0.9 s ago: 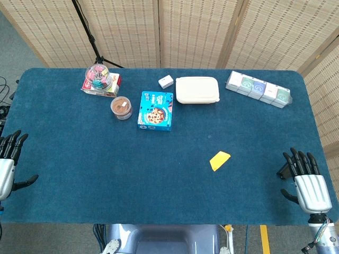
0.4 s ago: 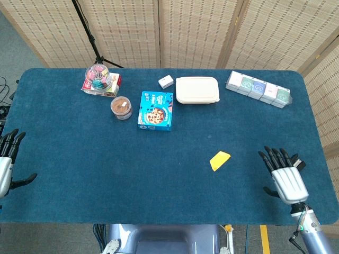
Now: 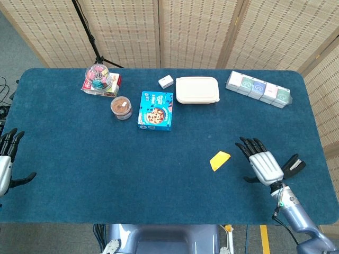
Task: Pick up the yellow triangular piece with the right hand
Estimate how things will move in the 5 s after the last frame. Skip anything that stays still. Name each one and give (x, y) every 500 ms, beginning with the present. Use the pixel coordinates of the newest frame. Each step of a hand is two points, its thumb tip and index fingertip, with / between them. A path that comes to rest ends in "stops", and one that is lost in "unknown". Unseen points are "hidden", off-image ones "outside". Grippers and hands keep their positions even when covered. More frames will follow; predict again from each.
right robot hand: (244, 178)/(236, 143) (239, 168)/(237, 144) (232, 161)/(233, 145) (228, 159)/(230, 148) (228, 161)/(231, 150) (228, 161)/(231, 151) (225, 164)/(227, 155) (222, 165)/(225, 157) stops

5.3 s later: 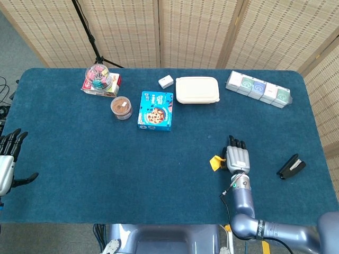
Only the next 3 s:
yellow triangular piece: (216, 162) (210, 166) (199, 171) (196, 168) (212, 144) (246, 120) (271, 128)
left robot hand: (38, 174)/(27, 132) (38, 174)/(27, 132) (38, 174)/(27, 132) (38, 174)/(27, 132) (39, 175)/(30, 134) (39, 177)/(30, 136) (37, 181)/(28, 140)
right robot hand: (221, 166)/(223, 159) (213, 174)/(212, 168) (204, 177)/(203, 172) (203, 172)/(202, 167) (219, 148)/(218, 142) (249, 145)/(253, 120) (270, 168)/(279, 130)

